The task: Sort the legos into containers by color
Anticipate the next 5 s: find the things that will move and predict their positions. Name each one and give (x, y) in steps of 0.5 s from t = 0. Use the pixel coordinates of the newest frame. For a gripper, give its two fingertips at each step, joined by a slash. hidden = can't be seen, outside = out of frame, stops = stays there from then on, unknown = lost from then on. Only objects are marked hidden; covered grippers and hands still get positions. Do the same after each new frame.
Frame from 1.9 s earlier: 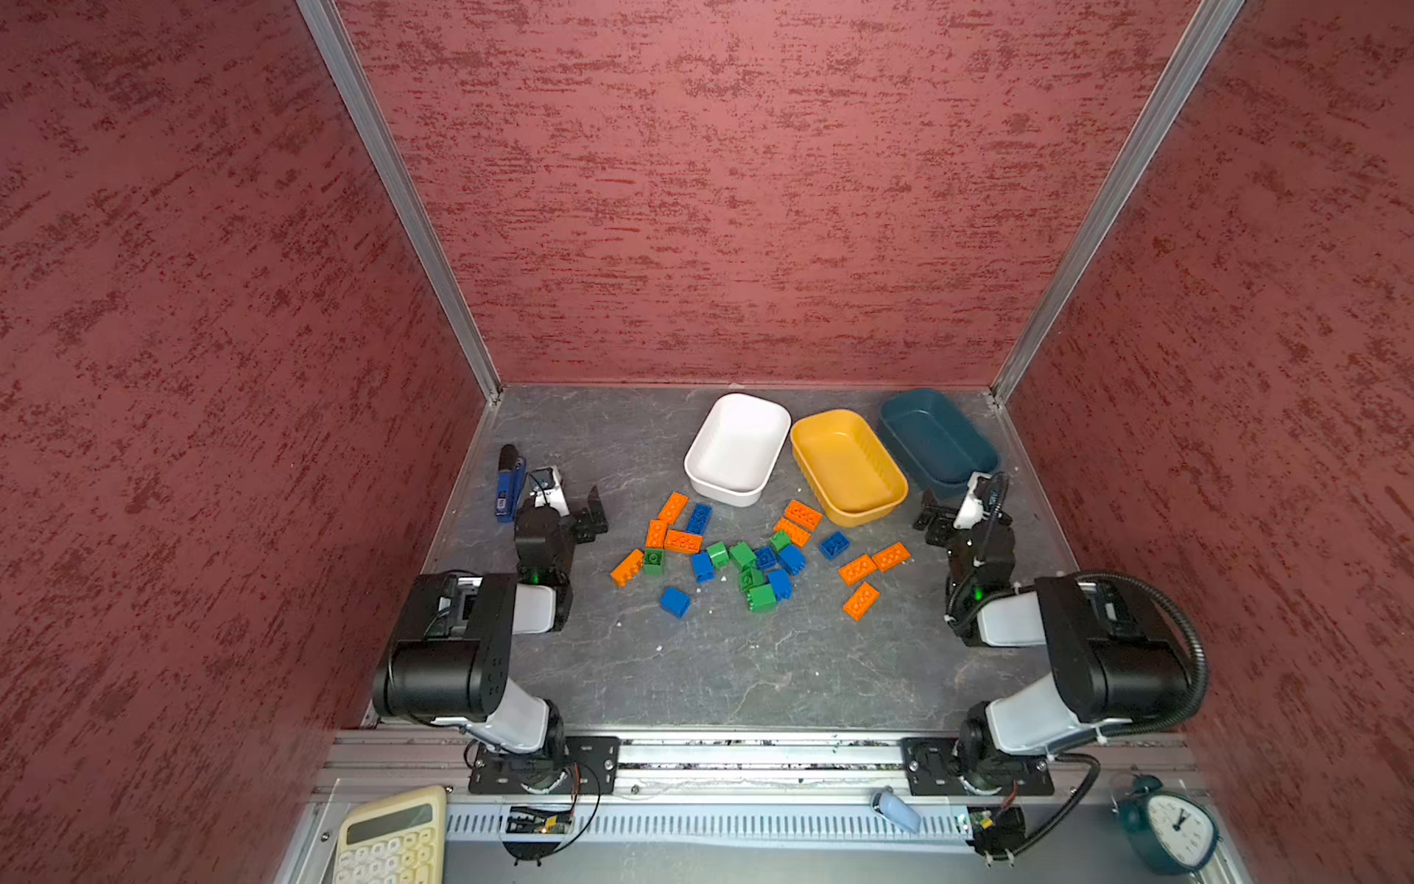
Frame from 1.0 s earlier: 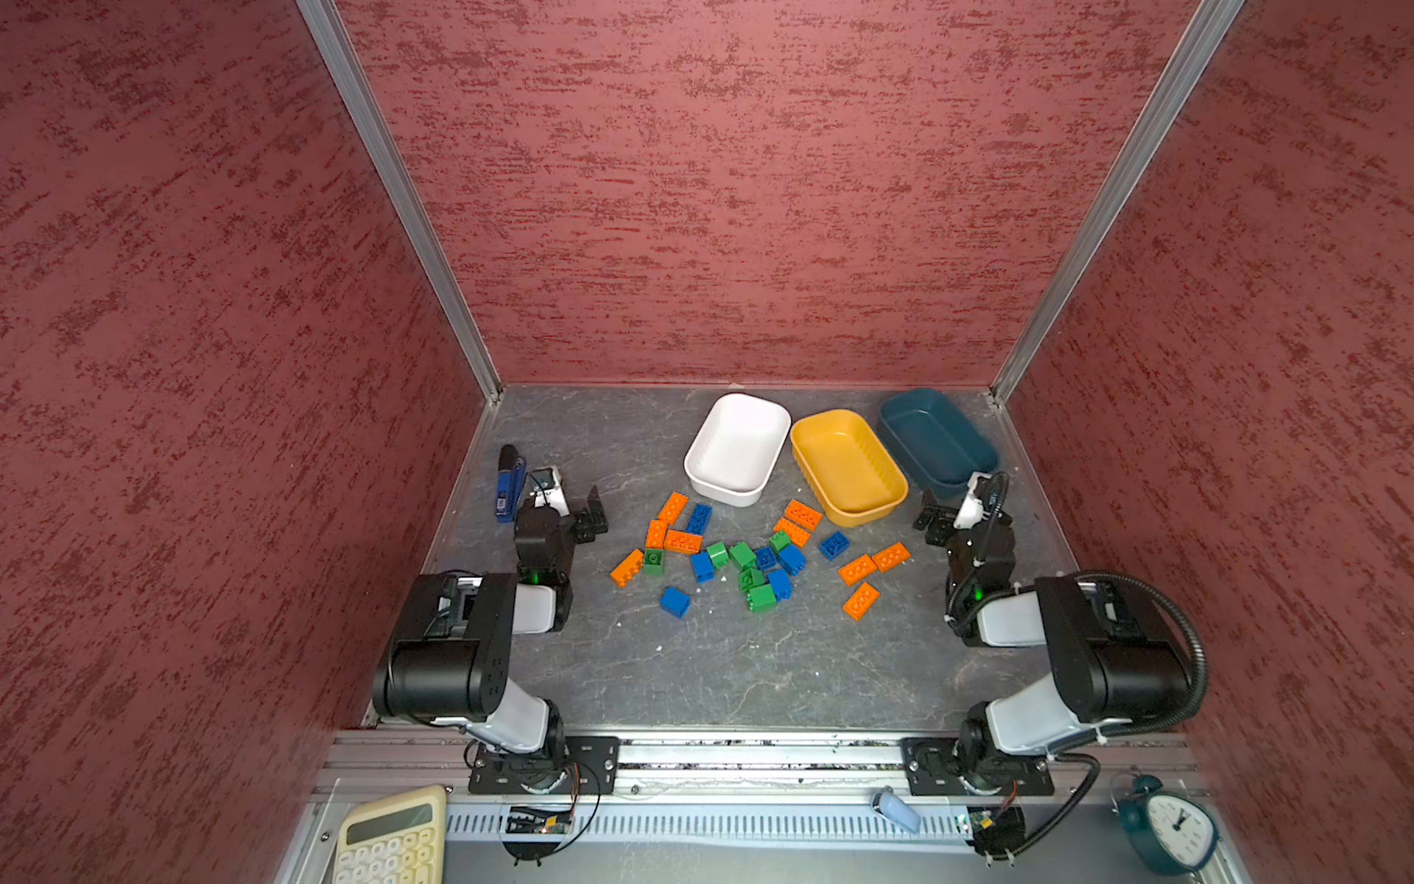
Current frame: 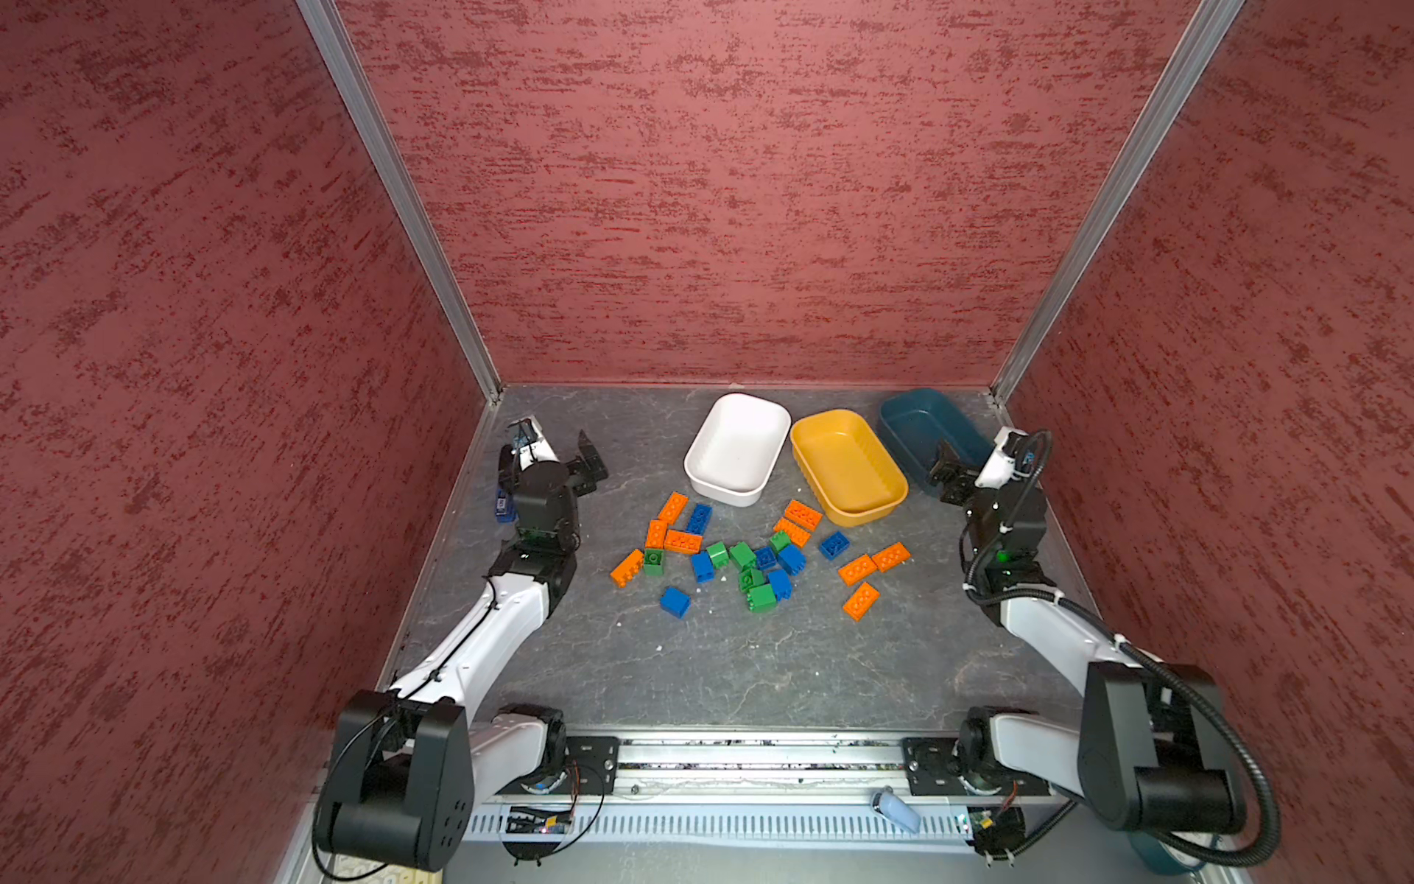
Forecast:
long orange brick: (672, 508) (672, 508) (672, 508) (672, 508) hidden hidden hidden (736, 444) stops
robot's left gripper: (527, 455)/(583, 435) (606, 482)/(654, 462) (648, 514)/(682, 513) (660, 504)/(685, 505) (664, 512)/(679, 513) (663, 458)/(680, 458) (728, 411)/(743, 410) (723, 420)/(758, 418) (697, 415)/(746, 408) (673, 433)/(721, 421) (668, 423)/(717, 411)
robot's right gripper: (941, 441)/(995, 454) (916, 457)/(954, 486) (918, 466)/(953, 501) (921, 465)/(958, 500) (862, 447)/(903, 465) (809, 444)/(853, 446) (833, 439)/(881, 446) (848, 452)/(899, 462) (832, 518)/(873, 526) (819, 540)/(856, 550) (822, 537)/(852, 544)

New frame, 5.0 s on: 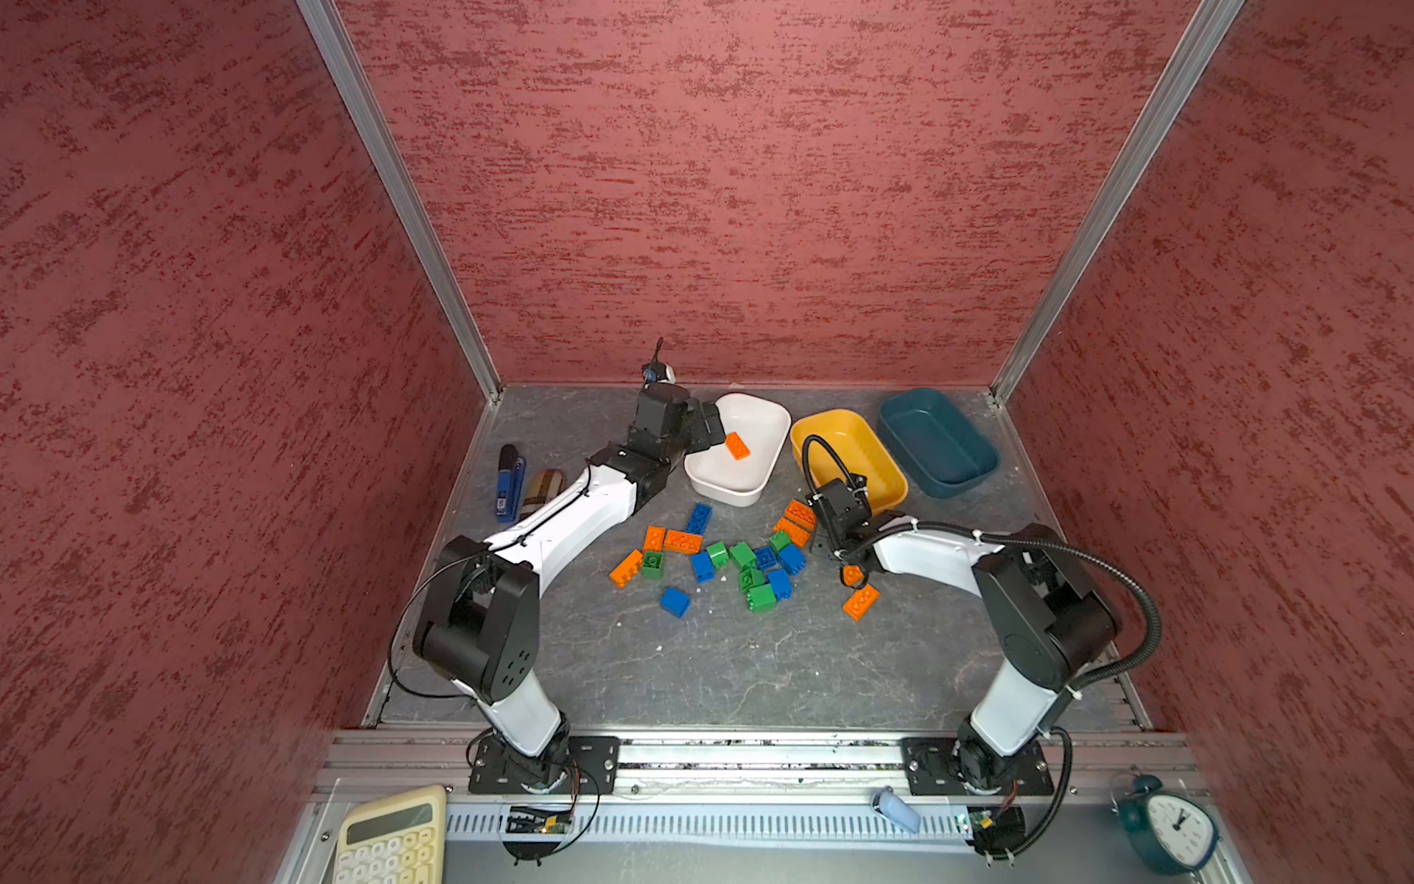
small green brick: (778, 539) (778, 539) (778, 539) (778, 539) (778, 539) (778, 539) hidden hidden hidden hidden (928, 446)
robot's left gripper: (668, 423)/(717, 411) (678, 428)/(729, 421) (676, 431)/(727, 421) (663, 439)/(714, 427) (642, 458)/(687, 437) (634, 470)/(675, 443) (657, 476)/(703, 458) (661, 509)/(711, 495) (719, 489)/(769, 490) (761, 476)/(811, 485) (749, 481)/(801, 485)
robot's right gripper: (822, 536)/(852, 544) (828, 553)/(846, 555) (811, 522)/(827, 519) (823, 450)/(841, 451) (794, 466)/(823, 464) (773, 533)/(793, 527) (771, 542)/(789, 535) (772, 538)/(787, 532) (828, 470)/(843, 471) (916, 437)/(930, 444) (934, 423)/(949, 429)

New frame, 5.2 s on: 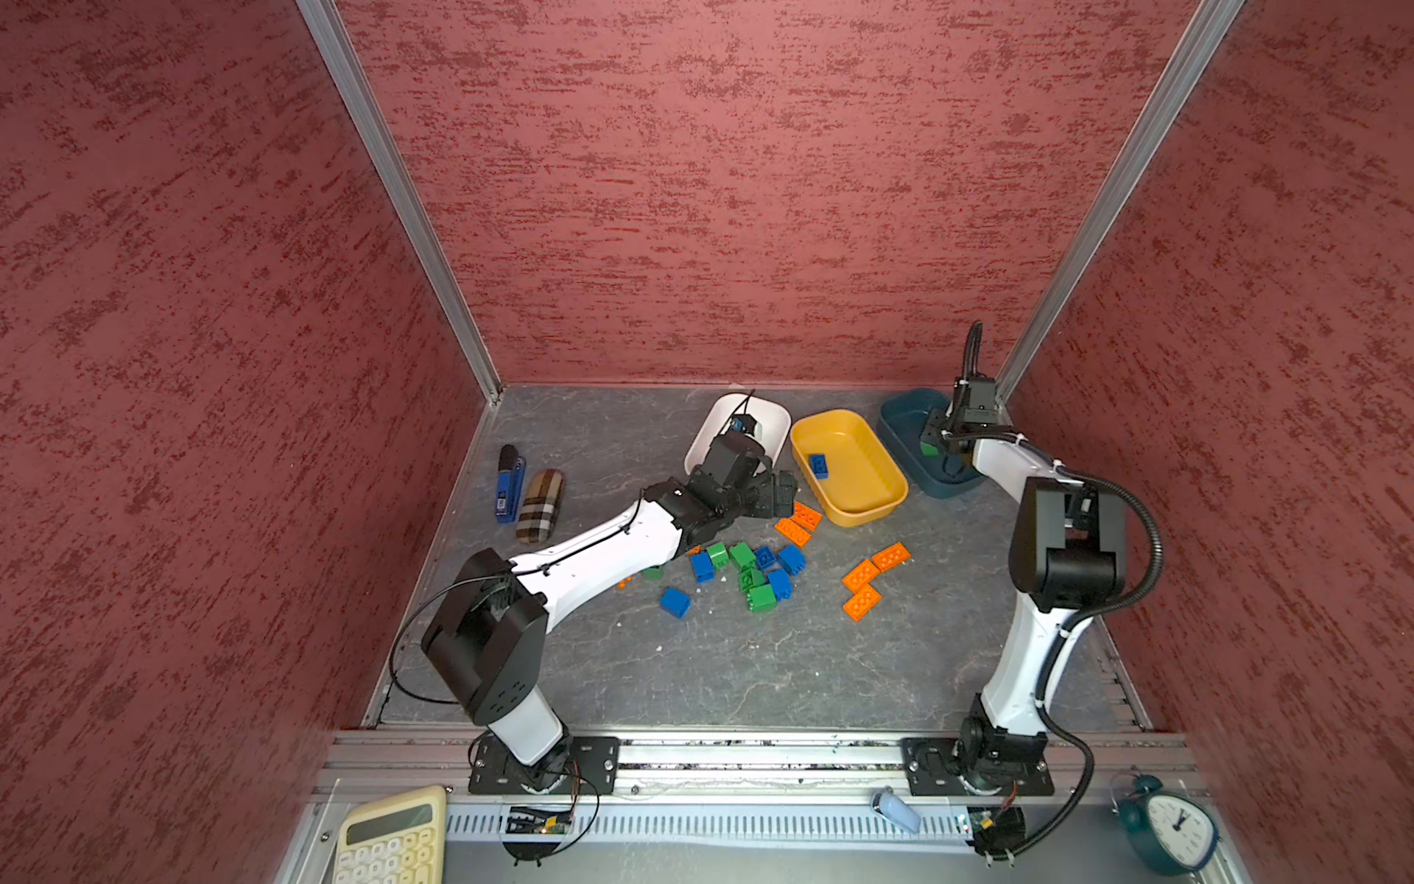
long blue brick: hidden hidden (698, 519) hidden (699, 521) (700, 528) hidden hidden (851, 469) stops
robot's left gripper: (744, 482)/(796, 486) (713, 491)/(767, 490) (670, 501)/(722, 499) (673, 530)/(710, 535) (692, 511)/(719, 517) (698, 528)/(712, 534) (794, 454)/(811, 459) (839, 450)/(854, 453) (835, 435)/(876, 439) (816, 442)/(866, 447) (782, 472)/(831, 474)
robot's right gripper: (932, 425)/(955, 433) (924, 422)/(955, 436) (863, 453)/(909, 472) (866, 465)/(910, 489) (867, 465)/(911, 488) (868, 459)/(914, 479) (882, 448)/(930, 466) (897, 466)/(949, 485) (882, 481)/(931, 496) (880, 520)/(927, 538) (881, 546)/(917, 564)

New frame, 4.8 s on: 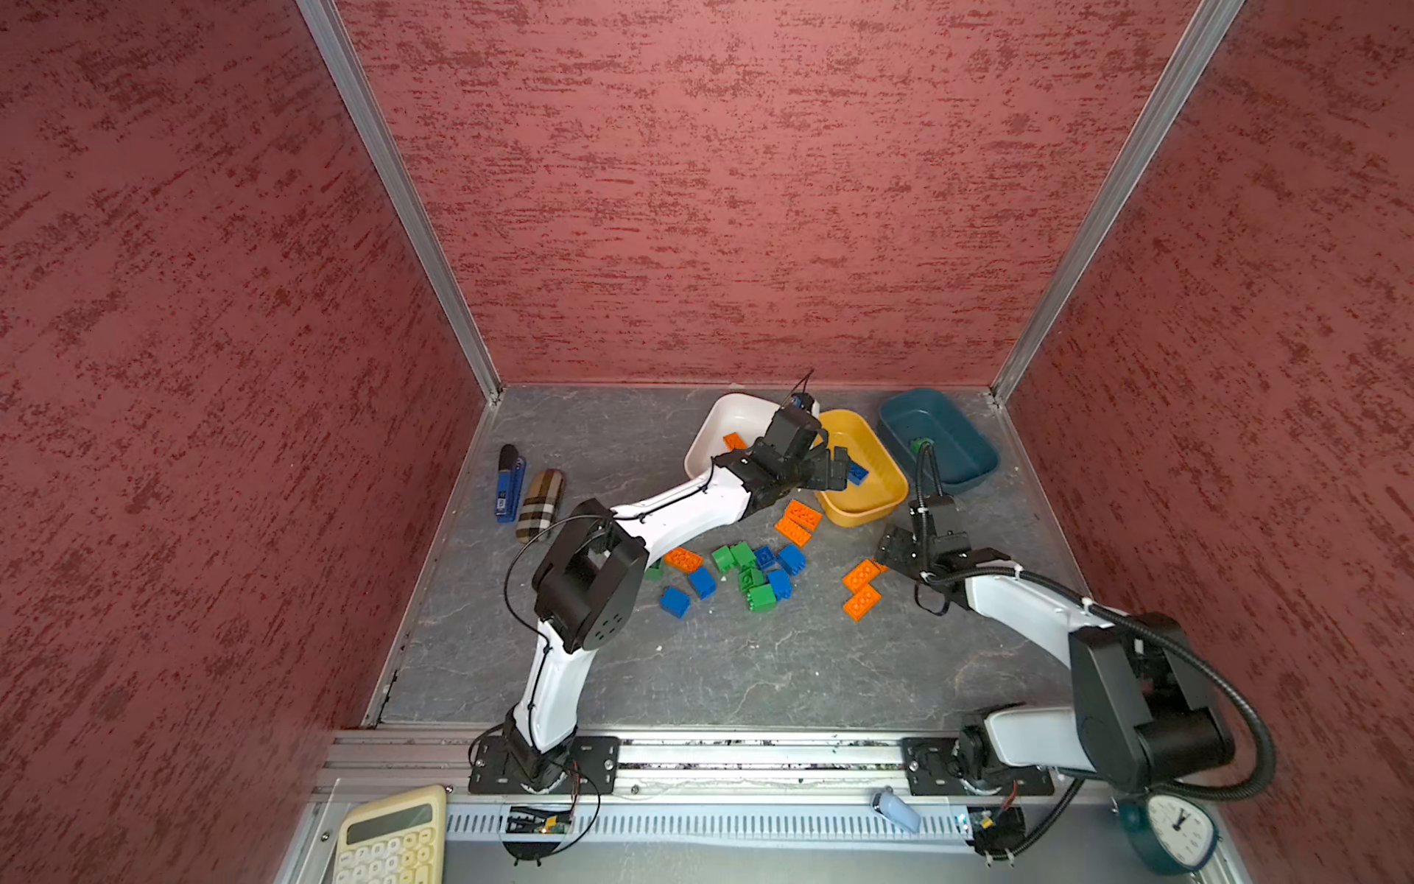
long orange brick: hidden hidden hidden hidden (862, 482) (800, 434) (749, 448) (716, 460) stops
robot's left gripper: (799, 457)/(849, 461) (770, 470)/(820, 469) (765, 460)/(815, 458) (761, 460)/(811, 460) (741, 454)/(790, 462) (689, 474)/(738, 475) (626, 524)/(677, 508) (586, 581)/(631, 544) (595, 592)/(633, 551) (608, 591)/(642, 553) (612, 587)/(641, 555)
robot's right gripper: (881, 544)/(921, 562) (881, 542)/(917, 558) (884, 559)/(913, 569) (891, 559)/(908, 564) (852, 486)/(866, 489) (789, 430)/(800, 431) (733, 422)/(750, 421) (729, 429)/(766, 424) (751, 434)/(791, 427) stops

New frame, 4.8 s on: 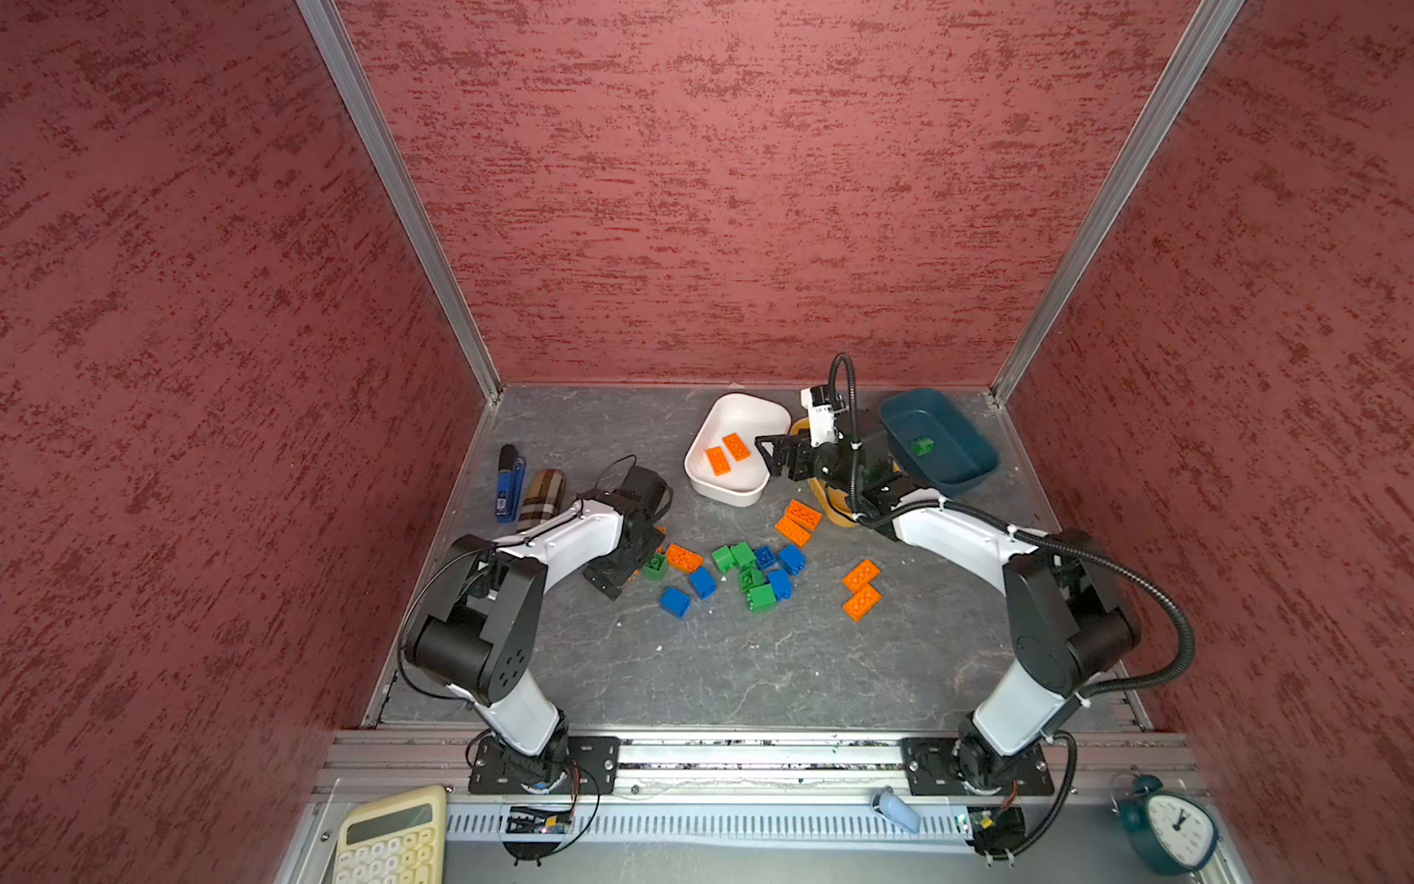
robot's left gripper: (611, 587)/(643, 550) (610, 586)/(635, 560) (610, 538)/(638, 514) (690, 450)/(718, 432) (723, 441)/(752, 425) (728, 440)/(773, 421) (685, 451)/(732, 432) (666, 461)/(712, 439) (666, 461)/(712, 438) (672, 468)/(718, 448) (691, 476)/(740, 465)
robot's right gripper: (759, 439)/(800, 433) (764, 435)/(807, 431) (791, 436)/(837, 438) (820, 438)/(866, 452) (828, 451)/(876, 466) (812, 474)/(859, 480) (756, 562)/(794, 552) (761, 582)/(789, 574) (772, 584)/(793, 580) (776, 589)/(793, 585) (805, 524)/(823, 522)

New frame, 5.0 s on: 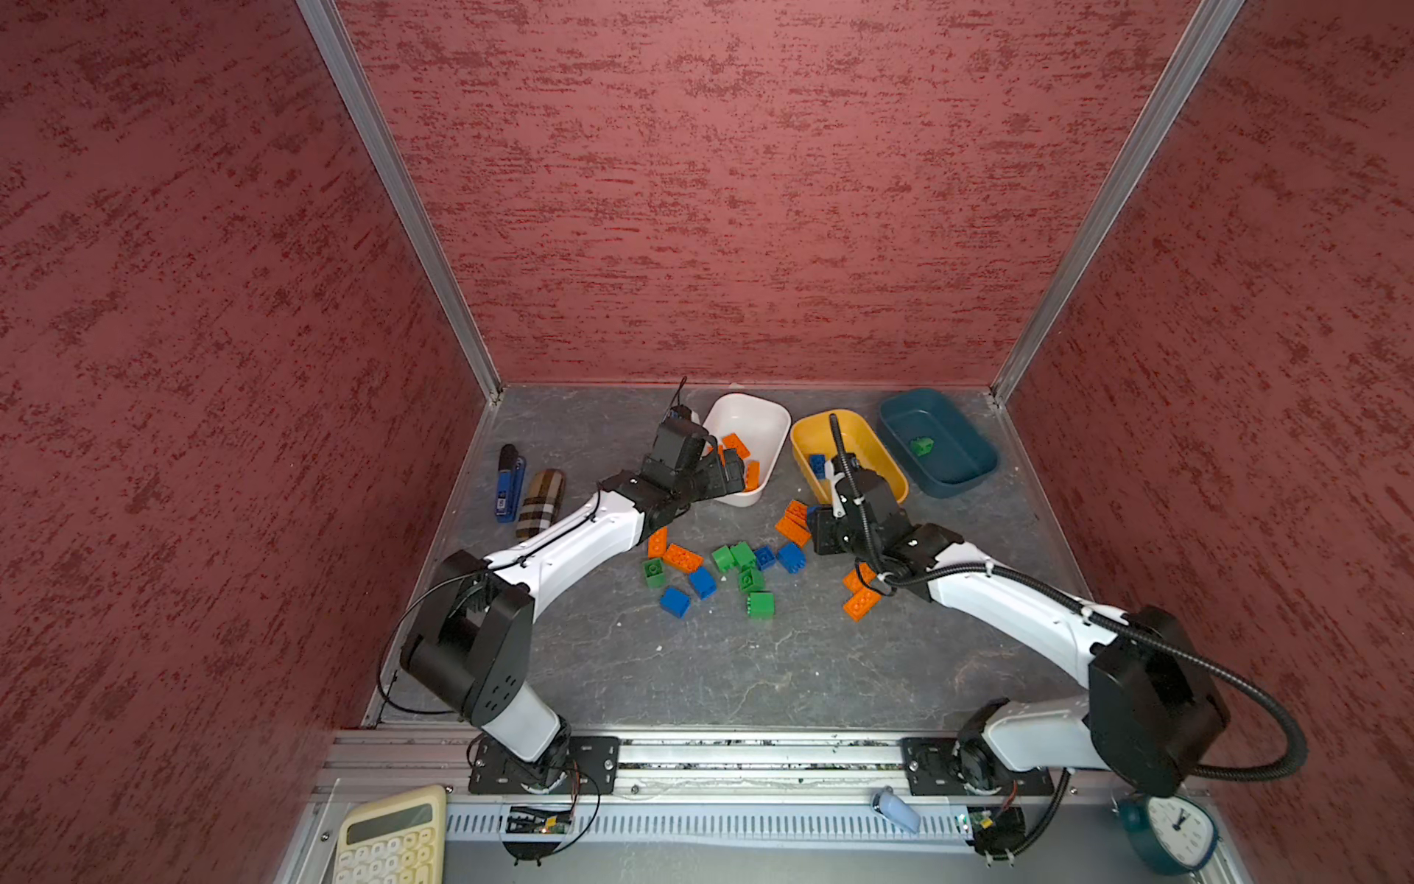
square blue brick: (791, 559) (791, 559) (791, 559) (791, 559) hidden hidden hidden (832, 499) (850, 476) (840, 475) (831, 486)
robot's left gripper: (694, 475)/(742, 465) (724, 465)/(773, 464) (722, 466)/(771, 463) (710, 472)/(758, 463) (701, 477)/(747, 461) (700, 478)/(746, 462) (704, 479)/(749, 464) (732, 474)/(779, 467) stops
robot's right gripper: (809, 519)/(826, 518) (849, 452)/(865, 453) (828, 443)/(856, 446) (832, 471)/(863, 475) (787, 540)/(814, 532) (779, 558)/(798, 549) (787, 553)/(801, 547) (837, 489)/(853, 488) (859, 464)/(875, 466) (852, 456)/(876, 457) (843, 462)/(876, 464)

